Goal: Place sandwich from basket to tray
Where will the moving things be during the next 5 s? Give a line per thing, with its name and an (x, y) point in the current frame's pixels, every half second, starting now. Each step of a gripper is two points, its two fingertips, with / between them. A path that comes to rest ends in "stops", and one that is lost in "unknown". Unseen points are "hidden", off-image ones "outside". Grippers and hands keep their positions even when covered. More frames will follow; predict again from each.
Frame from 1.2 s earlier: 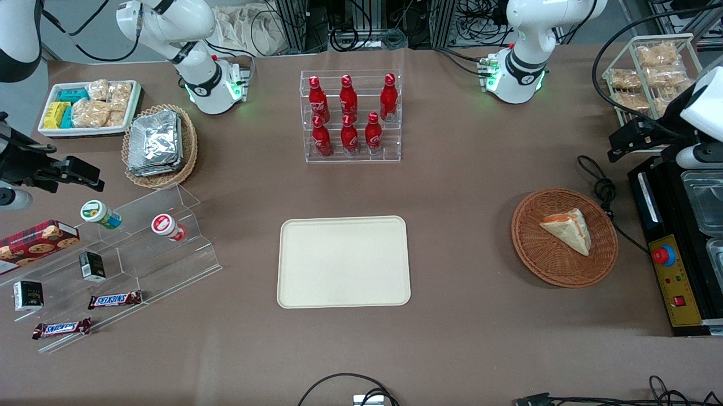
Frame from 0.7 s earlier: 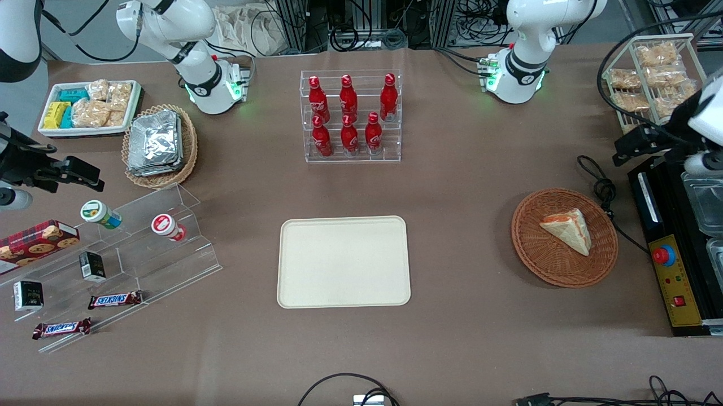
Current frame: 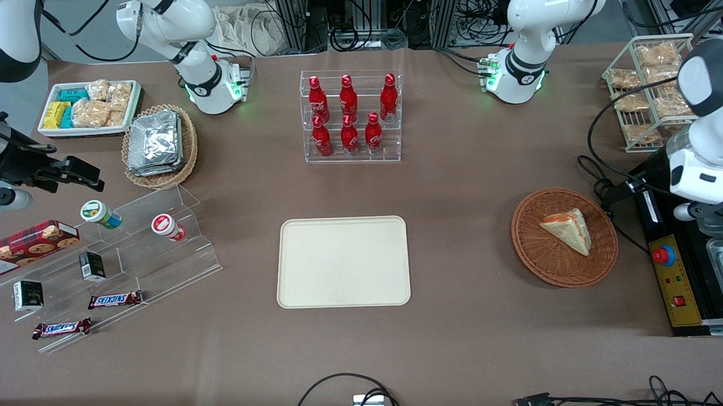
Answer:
triangular sandwich: (569, 230) (569, 230) (569, 230) (569, 230) (569, 230) (569, 230) (559, 230) (540, 230) (522, 230) (464, 237) (428, 246)
gripper: (608, 200)/(642, 184) (598, 210)/(622, 190) (590, 216)/(607, 193) (571, 227)/(585, 204) (559, 233)/(572, 211) (561, 231)/(570, 216) (566, 228)/(571, 221) (561, 214)/(566, 210) (522, 214)/(529, 213) (461, 217)/(468, 216) (421, 225)/(428, 225)

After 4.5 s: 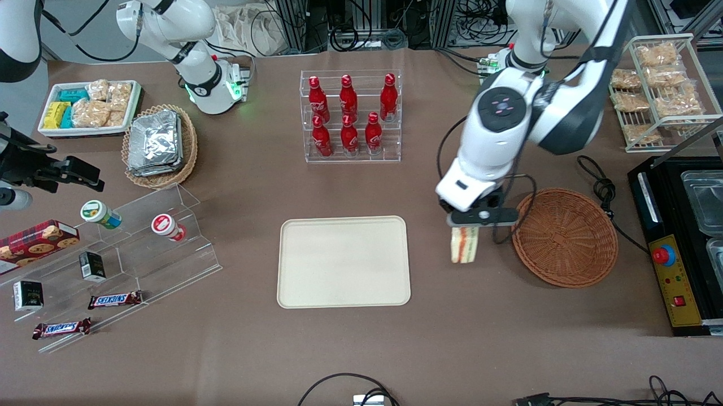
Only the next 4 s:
triangular sandwich: (464, 237) (428, 246) (396, 254) (393, 253) stops
gripper: (461, 216)/(468, 216) (422, 225)/(428, 225) (393, 238)/(399, 238) (383, 237)/(390, 237) (382, 239)/(393, 239) (371, 243)/(400, 240) (385, 245)/(418, 236) (445, 254)/(480, 236) (497, 251)/(535, 233)

